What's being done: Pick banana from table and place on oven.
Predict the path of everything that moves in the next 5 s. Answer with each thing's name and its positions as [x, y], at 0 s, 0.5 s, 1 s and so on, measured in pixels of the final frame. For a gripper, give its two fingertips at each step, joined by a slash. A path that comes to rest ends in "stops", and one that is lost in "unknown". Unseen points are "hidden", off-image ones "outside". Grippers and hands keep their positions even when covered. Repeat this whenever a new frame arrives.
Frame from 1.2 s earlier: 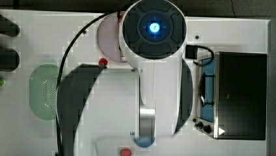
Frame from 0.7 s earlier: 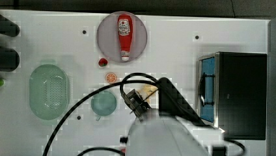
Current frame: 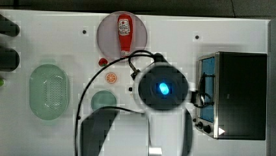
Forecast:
gripper: [157, 105]/[140, 83] [151, 107]/[139, 91] [151, 95]/[139, 80] [147, 102]/[136, 88] [141, 99]/[135, 92] [142, 99]/[138, 94] [144, 91]/[139, 86] [160, 90]/[153, 81] [214, 88]/[208, 80] [252, 101]/[246, 94] [258, 107]/[246, 97]

